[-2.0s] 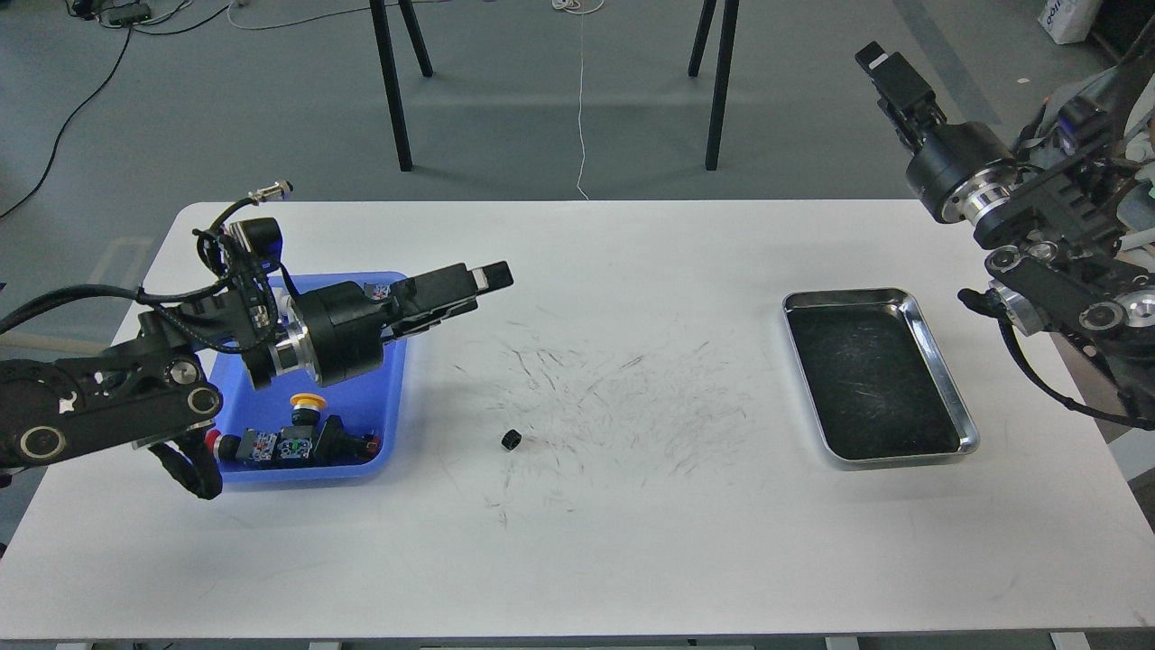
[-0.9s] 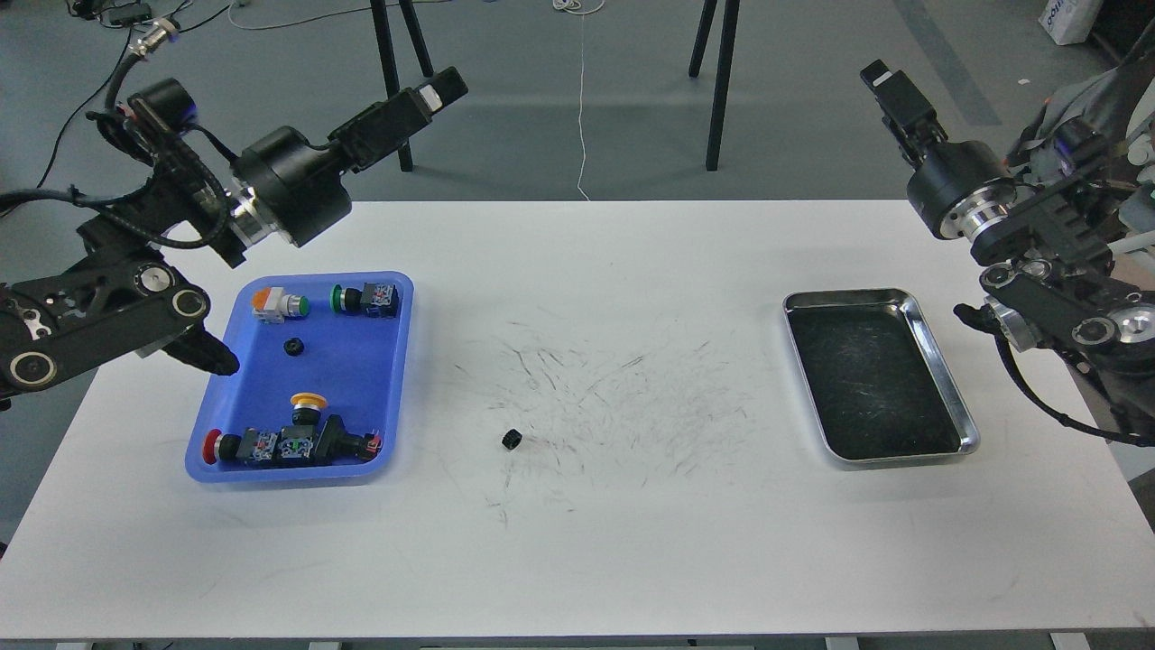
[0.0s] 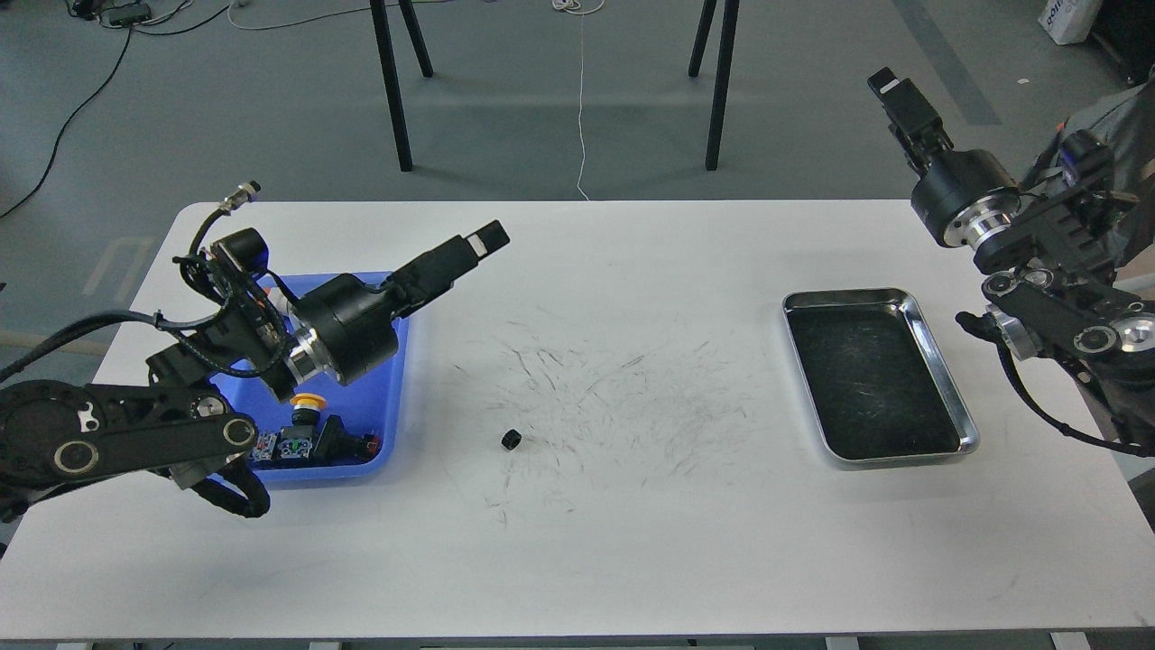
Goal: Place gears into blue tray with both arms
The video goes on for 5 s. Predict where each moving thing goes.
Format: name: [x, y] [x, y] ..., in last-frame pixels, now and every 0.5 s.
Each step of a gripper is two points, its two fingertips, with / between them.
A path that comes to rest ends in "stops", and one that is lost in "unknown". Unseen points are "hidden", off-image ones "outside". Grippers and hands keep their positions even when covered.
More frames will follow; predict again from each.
robot's left gripper: [496, 222]/[463, 246] [472, 362]/[425, 344] [443, 354]/[394, 329] [463, 407]/[428, 353] [529, 425]/[504, 360] [549, 389]/[513, 338] [513, 437]/[484, 381] [531, 447]/[504, 389] [519, 457]/[494, 397] [523, 462]/[501, 401] [526, 463]/[509, 408]
robot's right gripper: [872, 78]/[890, 120] [876, 86]/[893, 130] [883, 100]/[902, 145] [876, 114]/[896, 159] [877, 121]/[897, 165] [880, 130]/[899, 175] [883, 139]/[902, 183] [890, 143]/[909, 188] [895, 149]/[913, 194] [920, 153]/[929, 203] [921, 160]/[930, 209]

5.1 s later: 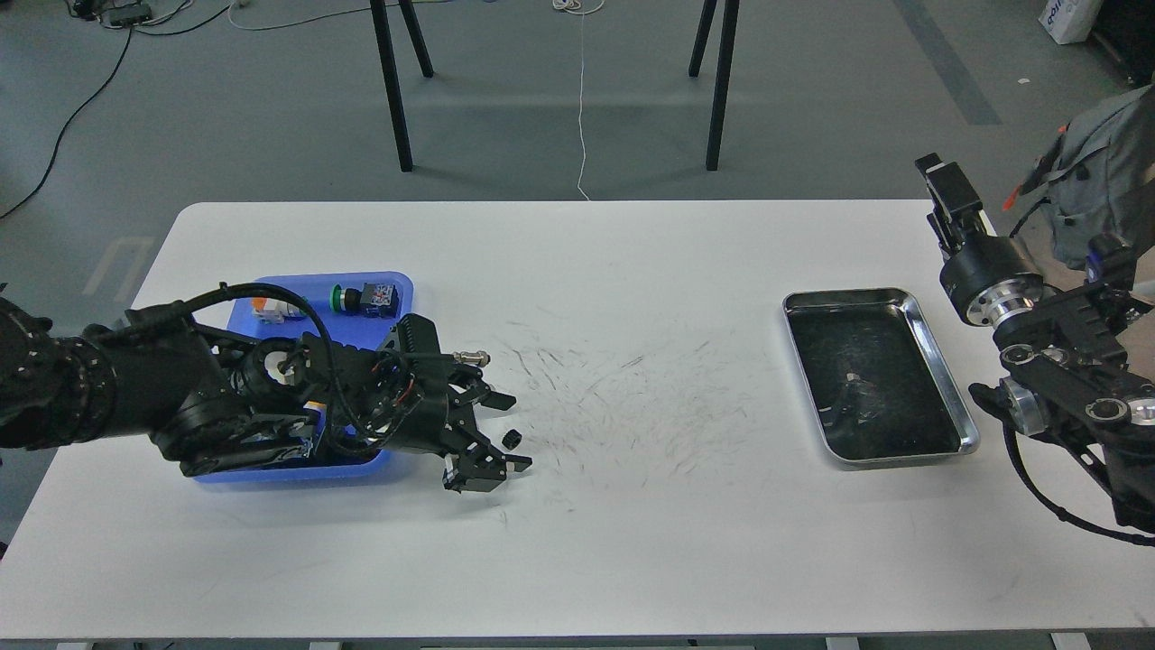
small black gear: [511, 439] [511, 439] [511, 439] [512, 438] [514, 432] [470, 346] [379, 297] [366, 323] [336, 351] [371, 368] [368, 368]
robot's left gripper: [526, 463]/[512, 411] [525, 462]/[515, 417] [522, 455]/[515, 427] [517, 450]/[514, 437] [521, 441]/[519, 434] [492, 354]/[488, 348] [394, 305]/[388, 299] [371, 314]/[362, 312] [343, 345]/[334, 343] [340, 351]/[329, 349] [345, 302]/[306, 309]
robot's right gripper: [921, 160]/[930, 210] [919, 162]/[929, 212] [910, 171]/[922, 219] [907, 172]/[919, 220] [908, 171]/[921, 220] [907, 172]/[919, 220] [904, 170]/[916, 218] [896, 174]/[908, 222] [898, 164]/[909, 213] [930, 117]/[918, 176] [934, 139]/[915, 198]

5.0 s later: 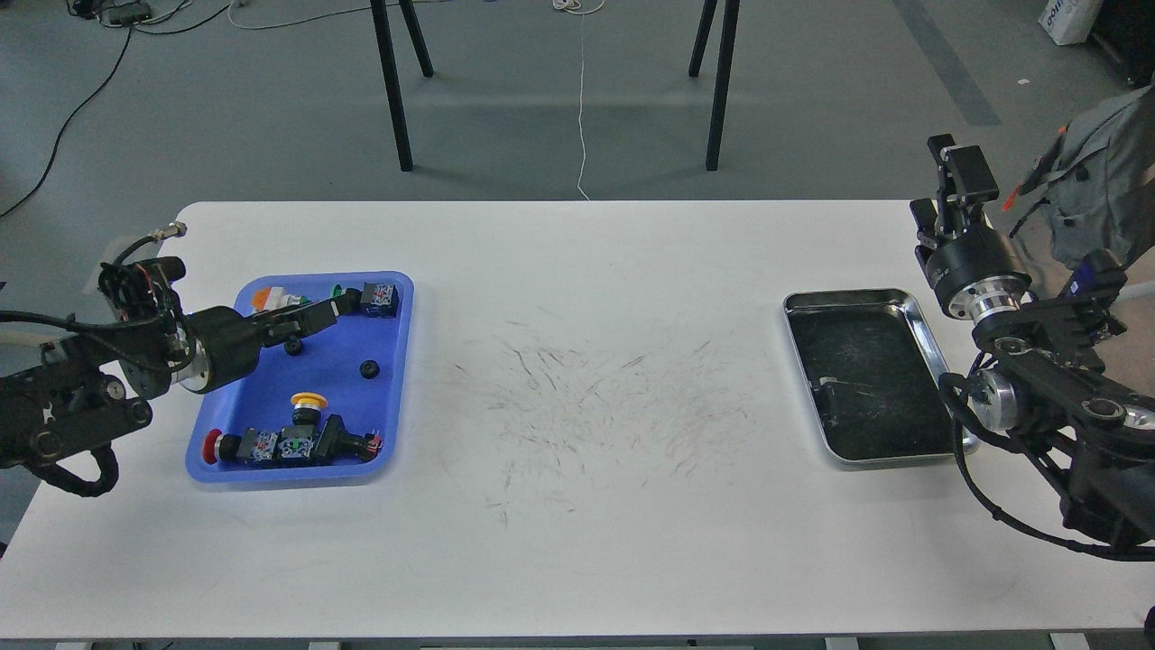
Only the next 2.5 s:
robot's left gripper: [343, 297]/[304, 306] [311, 229]/[293, 282] [312, 133]/[336, 204] [342, 104]/[371, 177] [353, 85]/[391, 157] unknown
robot's right gripper: [934, 140]/[915, 198] [918, 146]/[897, 205] [896, 148]/[866, 211] [878, 151]/[833, 215] [859, 147]/[813, 211] unknown

